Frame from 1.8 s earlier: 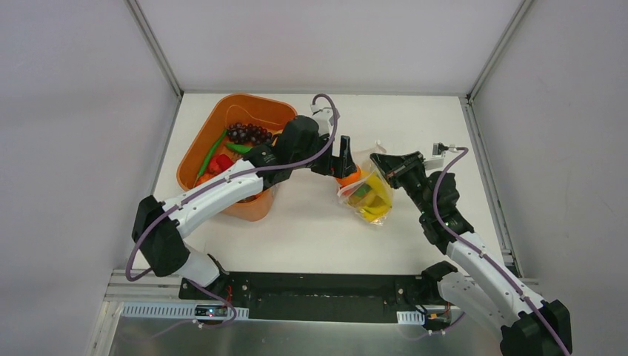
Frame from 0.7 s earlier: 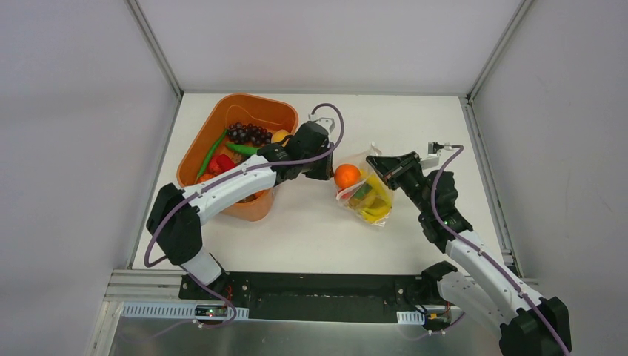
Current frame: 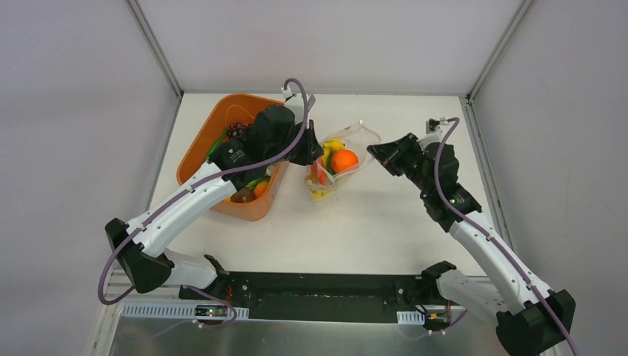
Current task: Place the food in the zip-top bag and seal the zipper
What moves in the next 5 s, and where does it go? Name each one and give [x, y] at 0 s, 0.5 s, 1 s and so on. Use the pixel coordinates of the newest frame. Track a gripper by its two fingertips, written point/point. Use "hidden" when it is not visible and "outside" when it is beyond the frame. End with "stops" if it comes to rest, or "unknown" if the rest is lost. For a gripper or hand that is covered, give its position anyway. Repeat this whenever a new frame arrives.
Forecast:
clear zip-top bag: [339, 160] [337, 169] [341, 174] stops
toy orange: [344, 161] [343, 166] [352, 168] [355, 171] stops
long red chili pepper: hidden hidden hidden hidden hidden [225, 173] [226, 172] [232, 167] [251, 158] [286, 148] [316, 143]
robot's left gripper: [323, 151]/[323, 151] [320, 160]/[320, 160] [319, 162]/[319, 162] [308, 161]/[320, 163] [265, 155]/[294, 155] [214, 175]/[240, 162] [226, 178]/[237, 171] [226, 166]/[233, 162] [248, 157]/[254, 154] [290, 148]/[296, 148] [320, 137]/[325, 138]
robot's right gripper: [369, 147]/[369, 147] [359, 156]/[359, 156] [354, 161]/[354, 161] stops

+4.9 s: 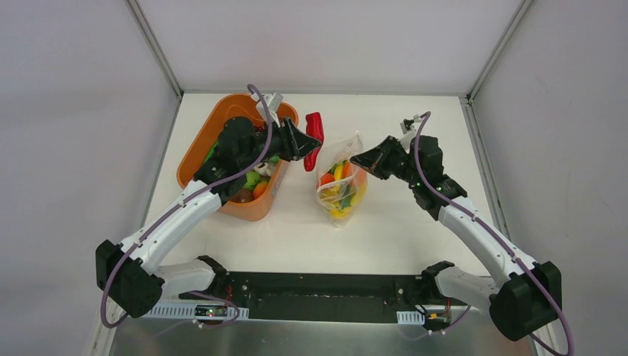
long red chili pepper: [314, 142] [327, 149] [339, 157] [340, 167] [342, 177] [342, 183] stops
round red tomato: hidden hidden [219, 165] [219, 165] [219, 165] [219, 165] [219, 165] [219, 165] [217, 168] [223, 168] [233, 166]
robot's left gripper: [313, 140]/[319, 141] [339, 138]/[345, 139] [337, 154]/[345, 157] [334, 157]/[346, 162] [311, 150]/[329, 157] [272, 147]/[300, 150] [214, 163]/[242, 151] [212, 169]/[236, 158] [210, 174]/[224, 164] [218, 174]/[225, 169] [232, 172]/[240, 168]

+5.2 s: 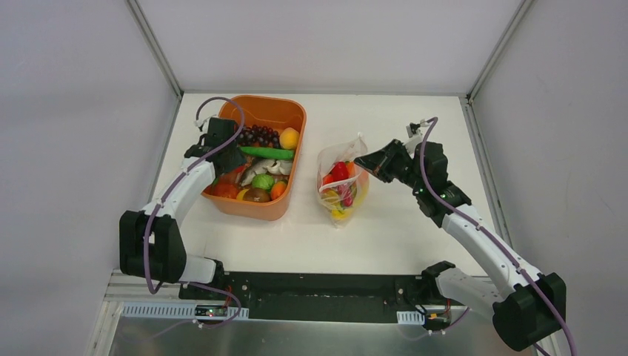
round red tomato: [237, 165] [252, 158] hidden [234, 166] [233, 166] [231, 168] [230, 169] [231, 168] [230, 167] [227, 168] [237, 157]
robot's left gripper: [233, 166]/[241, 162] [251, 163]/[259, 160] [252, 168]/[265, 163] [239, 168]/[258, 162] [219, 165]/[242, 154] [224, 169]/[240, 162] [227, 165]/[230, 164] [219, 170]/[240, 158] [217, 170]/[231, 158] [219, 166]/[231, 157] [225, 158]/[237, 149]

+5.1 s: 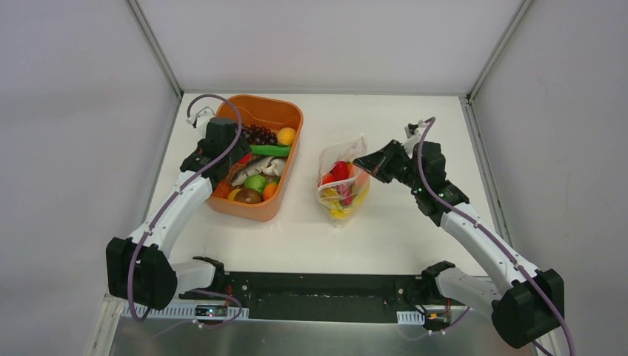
long red chili pepper: [342, 183] [343, 183] [343, 185] [347, 190] [349, 192] [350, 191] [352, 191] [353, 191] [354, 191] [354, 191] [346, 194]
round red tomato: [240, 154] [296, 133] [336, 150] [343, 168] [343, 175] [342, 176] [344, 176] [345, 176] [346, 177] [346, 176] [341, 177]
robot's left gripper: [231, 154]/[244, 145] [281, 130]/[294, 127] [336, 143]/[347, 147] [339, 158]/[350, 164] [337, 160]/[352, 167] [324, 158]/[345, 169] [317, 173]/[339, 185] [326, 175]/[345, 189] [328, 187]/[344, 202] [337, 189]/[337, 189] [331, 185]/[331, 185]
robot's right gripper: [355, 160]/[355, 160] [356, 162]/[356, 162] [356, 162]/[356, 162] [359, 161]/[359, 161] [360, 161]/[360, 161] [360, 161]/[360, 161] [360, 160]/[360, 160] [360, 160]/[360, 160] [360, 160]/[360, 160] [360, 160]/[360, 160] [376, 150]/[387, 154]

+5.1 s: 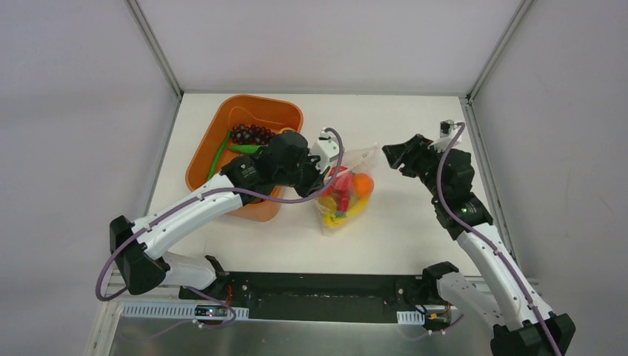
clear zip-top bag: [346, 188] [341, 193] [333, 194] [332, 196] [331, 198] [330, 199] [328, 201] [328, 202] [332, 198] [338, 193] [338, 191]
toy orange: [362, 185] [354, 195] [348, 195] [347, 197] [346, 197] [345, 199] [345, 203] [346, 204] [351, 204] [358, 204] [359, 206]
long red chili pepper: [343, 195] [333, 201] [325, 202] [326, 203] [325, 204] [324, 206] [322, 209] [323, 209] [328, 205] [335, 198] [335, 198]
round red tomato: [339, 178] [336, 184] [327, 185] [329, 188] [328, 189] [327, 190] [326, 191] [326, 192] [329, 190] [334, 184] [338, 185]
robot's left gripper: [325, 186]/[325, 186] [319, 188]/[319, 188] [309, 191]/[309, 191] [311, 197]/[311, 197] [308, 200]/[308, 200] [310, 201]/[310, 201] [306, 200]/[306, 200] [308, 201]/[308, 201] [300, 198]/[300, 198] [304, 172]/[309, 187] [341, 149]/[345, 177]
robot's right gripper: [385, 147]/[397, 150] [384, 160]/[393, 160] [376, 164]/[387, 164] [366, 175]/[374, 167] [363, 177]/[366, 165] [359, 180]/[358, 166] [359, 184]/[359, 177] [358, 176]/[358, 176] [366, 171]/[366, 171] stops

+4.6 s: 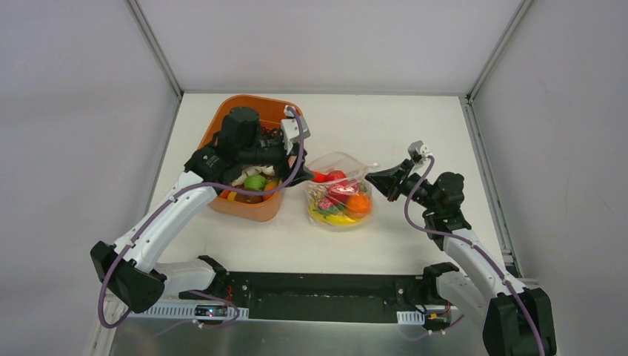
clear zip-top bag: [339, 190] [338, 192] [337, 194] [337, 196] [337, 198] [337, 202] stops
toy orange: [358, 205] [359, 207] [359, 208] [359, 208] [359, 208] [358, 212] [358, 217] stops
long red chili pepper: [335, 196] [335, 198] [335, 201] [335, 202] [335, 203] [334, 207] [338, 209] stops
round red tomato: [337, 182] [339, 186] [341, 190] [340, 190] [339, 191] [333, 197] [324, 204] stops
robot's left gripper: [309, 155]/[317, 175] [348, 155]/[351, 182] [363, 151]/[363, 183] [362, 164]/[363, 184] [361, 173]/[361, 173] [354, 182]/[354, 182] [353, 189]/[353, 189] [355, 184]/[353, 193] [367, 166]/[367, 186] [374, 179]/[375, 186] [373, 182]/[373, 183]
robot's right gripper: [366, 176]/[366, 176] [367, 176]/[367, 176] [366, 180]/[366, 180] [366, 181]/[366, 181] [365, 184]/[369, 179] [360, 195]/[366, 177] [359, 196]/[360, 189] [358, 191]/[358, 191] [359, 187]/[359, 187] stops

